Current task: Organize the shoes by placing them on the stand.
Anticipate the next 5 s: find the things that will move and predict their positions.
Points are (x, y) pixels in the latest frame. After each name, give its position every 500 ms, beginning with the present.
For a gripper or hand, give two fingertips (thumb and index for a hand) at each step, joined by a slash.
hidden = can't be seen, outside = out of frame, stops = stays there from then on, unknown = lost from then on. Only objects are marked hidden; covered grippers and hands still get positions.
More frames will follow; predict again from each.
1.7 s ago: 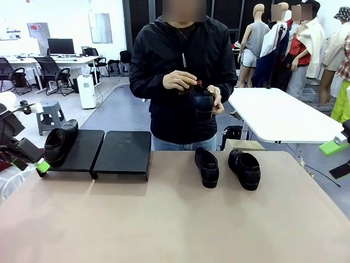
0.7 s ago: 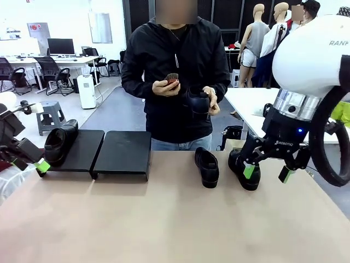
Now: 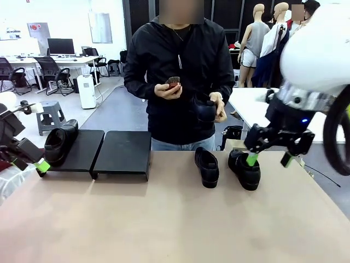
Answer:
black leather shoe: (203, 110) (252, 129) (285, 154) (281, 164) (278, 169) stops
small wooden shoe brush: (173, 83) (183, 86) (190, 89) (190, 89) (187, 90) (179, 92) (171, 94) hidden hidden hidden hidden
hand on the left: (168, 85)/(180, 86) (179, 89)/(191, 90) (186, 91)/(198, 93) (186, 91)/(198, 93) (183, 92)/(195, 94) (175, 94)/(187, 95) (167, 97)/(179, 96) outside outside outside outside
hand on the right: (211, 99)/(217, 115) (265, 118)/(274, 134) (300, 147)/(310, 163) (295, 157)/(304, 171) (279, 161)/(286, 172) (246, 155)/(251, 162) (214, 149)/(217, 153) outside outside outside outside
robot's right gripper: (286, 167)/(255, 163) (329, 175)/(295, 170) outside outside (349, 168)/(311, 162) (272, 163)/(242, 164) (248, 153)/(224, 155) (232, 154)/(210, 156) (211, 153)/(191, 152) (207, 159)/(188, 157) (202, 162)/(190, 161)

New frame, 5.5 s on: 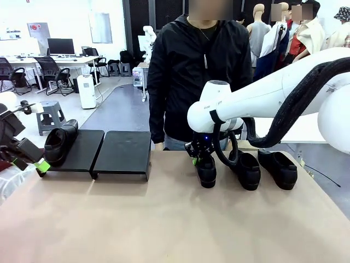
black leather shoe with buckle: (206, 167) (204, 162) (214, 170) (222, 179) (205, 194) (176, 217) (161, 211) (155, 214) stops
hand on the left: (162, 150)/(159, 156) (159, 150)/(156, 156) (156, 149)/(153, 156) (154, 149)/(151, 156) (154, 149)/(152, 156) (155, 149)/(152, 157) (154, 149)/(151, 157) (154, 150)/(151, 159) (157, 150)/(152, 161) (157, 150)/(151, 163) (156, 150)/(151, 164)
robot's right gripper: (197, 163)/(195, 163) (198, 158)/(197, 158) (209, 159)/(209, 159) (218, 173)/(217, 172) (201, 187)/(200, 187) (162, 218)/(161, 217) (151, 207)/(149, 207) (154, 203)/(140, 201) (217, 185)/(191, 177) (308, 161)/(293, 140) (305, 168)/(288, 151)

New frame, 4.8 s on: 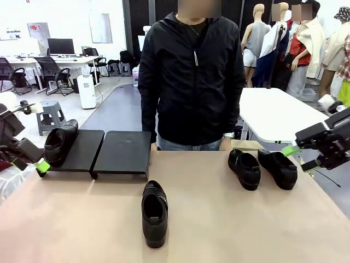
robot's left gripper: (44, 169)/(26, 167) (44, 169)/(26, 167) (44, 169)/(26, 167) (44, 169)/(26, 167) (119, 183)/(94, 179) (153, 189)/(125, 189) (153, 198)/(125, 200) (154, 212)/(126, 215) (154, 212)/(128, 216) (148, 211)/(137, 213) (142, 213)/(141, 213)
robot's right gripper: (303, 169)/(286, 152) (312, 167)/(295, 149) stops

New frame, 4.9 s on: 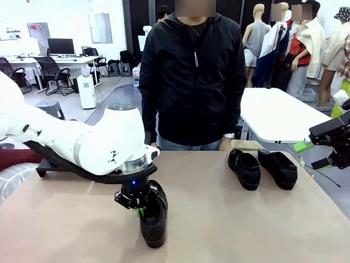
black leather shoe with buckle: (154, 214) (147, 206) (132, 188) (128, 183) (107, 160) (87, 137) (84, 132) (85, 134) (87, 136) (87, 139) (86, 142)
robot's left gripper: (142, 213)/(141, 213) (144, 209)/(143, 209) (122, 195)/(121, 194) (109, 183)/(108, 183) (95, 171)/(94, 171) (68, 132)/(67, 132) (70, 133)/(69, 133) (70, 135)/(69, 135) (77, 135)/(76, 135) (77, 139)/(77, 139) (75, 141)/(74, 141)

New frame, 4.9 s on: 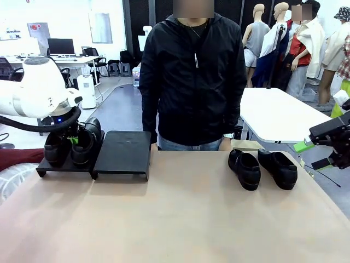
robot's left gripper: (75, 141)/(74, 141) (79, 139)/(69, 139) (84, 124)/(63, 123) (82, 131)/(64, 132) (49, 166)/(44, 166) (54, 158)/(47, 159) stops
robot's right gripper: (312, 168)/(296, 150) (312, 168)/(296, 150) (312, 168)/(296, 150) (312, 168)/(296, 150) (312, 168)/(296, 150) (312, 168)/(296, 150) (312, 168)/(296, 150) (312, 168)/(296, 150) (277, 165)/(250, 157) (279, 156)/(251, 152) (288, 152)/(262, 148)

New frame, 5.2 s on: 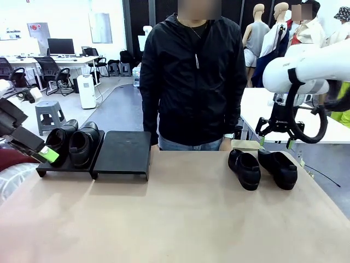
black leather shoe: (245, 169) (245, 169) (245, 169) (245, 169) (244, 169) (244, 168) (253, 169) (267, 179) (243, 195) (195, 210) (163, 214)
robot's right gripper: (287, 148)/(262, 145) (273, 157)/(251, 153) (268, 167)/(246, 163) (265, 169)/(247, 165) (258, 172)/(251, 170) (256, 171)/(255, 171) (262, 161)/(261, 161) (291, 188)/(289, 188) (283, 194)/(281, 194) (208, 222)/(207, 222) (172, 222)/(171, 221)

